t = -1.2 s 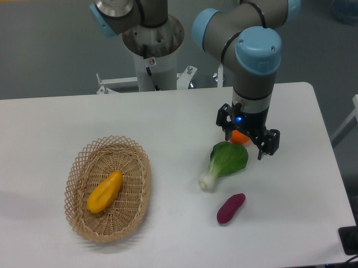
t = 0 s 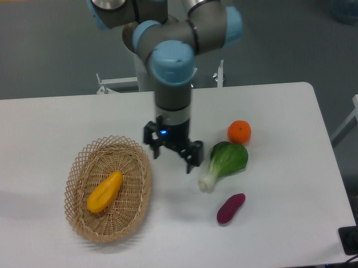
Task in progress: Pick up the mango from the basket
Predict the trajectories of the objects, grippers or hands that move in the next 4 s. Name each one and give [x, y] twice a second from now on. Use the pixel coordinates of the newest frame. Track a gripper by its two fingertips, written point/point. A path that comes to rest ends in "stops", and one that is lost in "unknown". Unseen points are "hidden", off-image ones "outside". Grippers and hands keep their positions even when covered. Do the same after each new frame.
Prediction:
yellow mango: [105, 192] [105, 192] [105, 192] [105, 192] [105, 193] [110, 195] [133, 193] [180, 182] [219, 165]
gripper: [186, 171]/[155, 159] [139, 184]/[110, 173] [122, 192]/[95, 179] [119, 194]/[93, 181] [117, 194]/[101, 187] [114, 194]/[102, 188] [143, 191]/[129, 186] [198, 179]/[183, 173] [244, 159]/[229, 150]

